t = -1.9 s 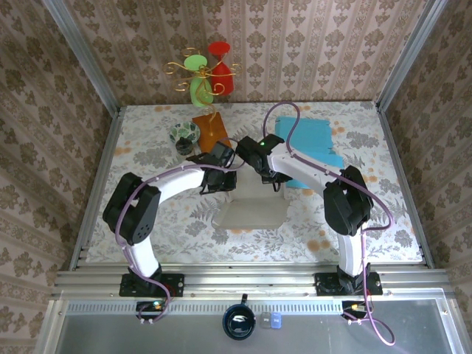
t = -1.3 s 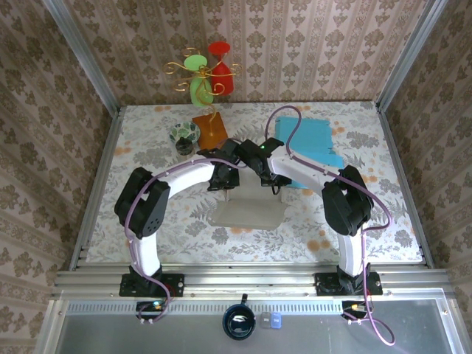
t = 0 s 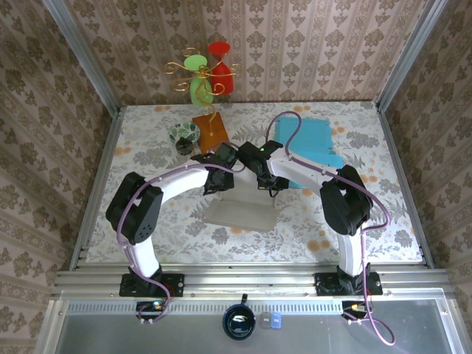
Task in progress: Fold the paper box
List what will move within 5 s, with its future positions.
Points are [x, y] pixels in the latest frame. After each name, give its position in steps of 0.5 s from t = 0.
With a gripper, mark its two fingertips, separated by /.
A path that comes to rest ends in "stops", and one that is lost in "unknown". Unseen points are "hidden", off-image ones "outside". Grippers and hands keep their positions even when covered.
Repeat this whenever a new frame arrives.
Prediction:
white paper box: [246, 201] [246, 200] [251, 199] [253, 198] [253, 197] [253, 197] [256, 195] [247, 197] [235, 200] [232, 200] [232, 199]
robot's left gripper: [222, 185]/[223, 185] [218, 183]/[226, 183] [224, 179]/[233, 180] [227, 182]/[233, 183] [230, 182]/[230, 183] [225, 178]/[235, 179] [201, 158]/[212, 156] [185, 189]/[194, 186] [198, 206]/[205, 202] [202, 203]/[209, 199] [203, 200]/[209, 197]
robot's right gripper: [280, 185]/[281, 185] [282, 185]/[283, 185] [286, 186]/[286, 186] [286, 186]/[286, 186] [286, 186]/[286, 186] [286, 186]/[287, 186] [291, 194]/[291, 194] [284, 218]/[284, 219] [257, 228]/[258, 228] [245, 219]/[250, 228] [246, 181]/[256, 187]

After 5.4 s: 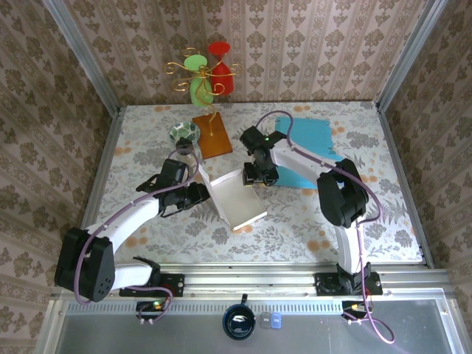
white paper box: [231, 198] [230, 197] [228, 195] [226, 197] [230, 190] [230, 189] [227, 191] [227, 192] [227, 192] [227, 192] [229, 188]
robot's left gripper: [201, 199]/[208, 195] [202, 199]/[208, 196] [202, 199]/[208, 196] [192, 199]/[199, 195] [178, 192]/[186, 188] [180, 199]/[188, 196] [186, 203]/[194, 201] [187, 202]/[195, 200] [182, 201]/[190, 199] stops
robot's right gripper: [249, 184]/[260, 183] [250, 189]/[257, 188] [249, 191]/[252, 191] [251, 197]/[252, 197] [260, 201]/[261, 202] [251, 218]/[251, 219] [245, 217]/[247, 222] [257, 191]/[262, 199] [262, 188]/[272, 187] [256, 193]/[263, 191] [261, 193]/[263, 193]

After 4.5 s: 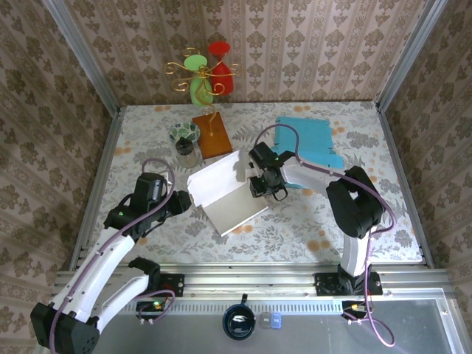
white paper box: [227, 192] [229, 188] [237, 184] [237, 184] [238, 184] [238, 183] [239, 183] [240, 182] [238, 180] [236, 177] [236, 172]
robot's left gripper: [181, 201]/[188, 199] [181, 201]/[188, 199] [183, 201]/[191, 199] [187, 185]/[199, 184] [193, 166]/[204, 168] [202, 161]/[211, 164] [206, 162]/[211, 164] [208, 164]/[210, 165] [206, 162]/[208, 162] [203, 158]/[206, 158] [204, 154]/[207, 154]
robot's right gripper: [256, 193]/[264, 191] [261, 194]/[263, 193] [267, 197]/[270, 197] [268, 180]/[278, 180] [272, 164]/[282, 162] [268, 162]/[276, 161] [268, 161]/[275, 160] [268, 162]/[271, 161] [268, 160]/[268, 160] [265, 159]/[265, 159] [263, 158]/[264, 158]

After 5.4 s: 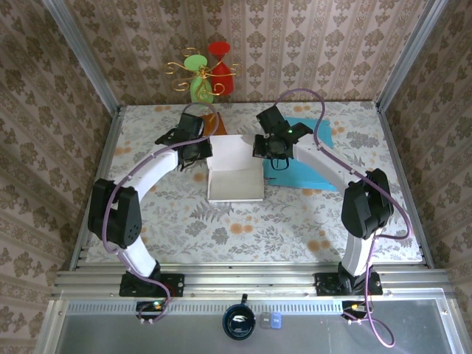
white paper box: [235, 169] [232, 168] [232, 176] [233, 179] [234, 178] [234, 173] [234, 184] [235, 187] [237, 189] [240, 196] [241, 203]
robot's left gripper: [204, 150]/[206, 150] [205, 152]/[206, 152] [206, 160]/[206, 159] [206, 162]/[206, 162] [206, 162]/[207, 162] [208, 162]/[208, 162] [207, 174]/[208, 174] [208, 177]/[209, 177] [208, 178]/[209, 178] [211, 184]/[211, 184] [212, 191]/[214, 191]
robot's right gripper: [261, 151]/[261, 151] [261, 156]/[262, 157] [261, 164]/[262, 164] [259, 167]/[259, 167] [259, 166]/[260, 166] [260, 165]/[260, 166] [254, 182]/[261, 185] [252, 191]/[268, 196] [260, 174]/[275, 181] [270, 174]/[282, 191] [263, 181]/[272, 196]

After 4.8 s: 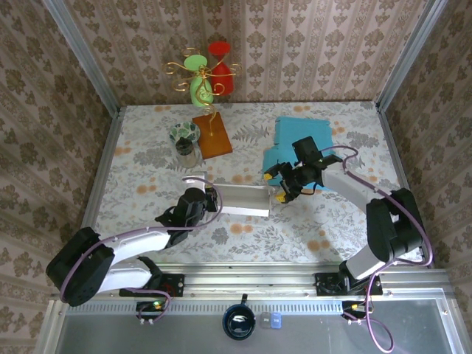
robot's left gripper: [212, 187]/[213, 187] [209, 199]/[213, 199] [199, 197]/[209, 194] [184, 168]/[194, 161] [204, 175]/[213, 171] [208, 182]/[216, 179] [211, 186]/[216, 184] [211, 189]/[214, 188] [211, 195]/[215, 194] [213, 201]/[217, 199] [211, 204]/[217, 202]
robot's right gripper: [266, 179]/[275, 196] [263, 184]/[272, 197] [267, 188]/[277, 200] [269, 189]/[279, 201] [264, 188]/[273, 200] [261, 194]/[269, 205] [261, 196]/[267, 204] [262, 194]/[265, 199] [264, 196]/[267, 199] [267, 199]/[271, 202] [270, 199]/[280, 206]

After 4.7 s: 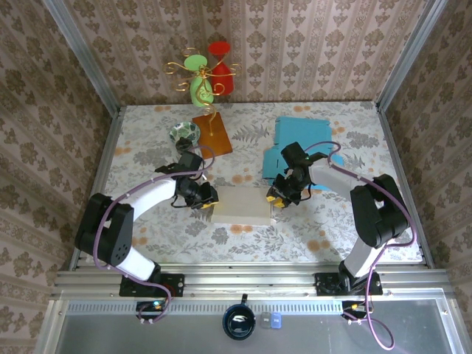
robot's right gripper: [269, 200]/[275, 204] [269, 200]/[280, 207] [270, 206]/[277, 210] [270, 207]/[276, 210] [269, 207]/[275, 211] [269, 207]/[274, 210] [270, 208]/[272, 209] [269, 208]/[272, 209] [269, 207]/[273, 209] [264, 200]/[277, 205] [260, 196]/[272, 203]

